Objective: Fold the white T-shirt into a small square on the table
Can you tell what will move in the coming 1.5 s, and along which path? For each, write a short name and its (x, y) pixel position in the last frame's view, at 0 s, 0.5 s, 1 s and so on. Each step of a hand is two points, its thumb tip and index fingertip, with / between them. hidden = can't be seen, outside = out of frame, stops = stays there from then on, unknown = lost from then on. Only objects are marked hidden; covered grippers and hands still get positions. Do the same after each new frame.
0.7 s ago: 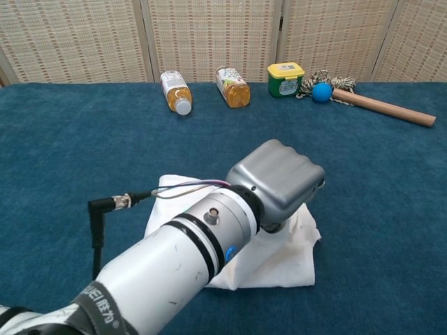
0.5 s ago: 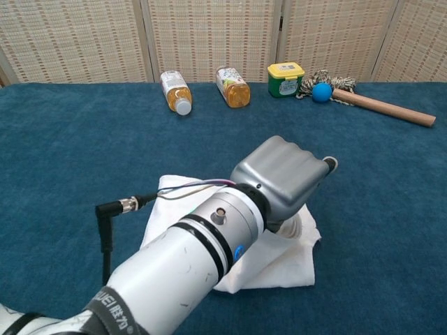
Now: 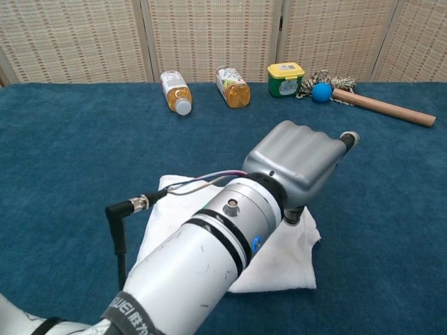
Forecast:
five-fingered robot hand: (293, 223)/(356, 137) (253, 187)/(305, 98) (114, 154)/(141, 66) (30, 135)/(43, 46)

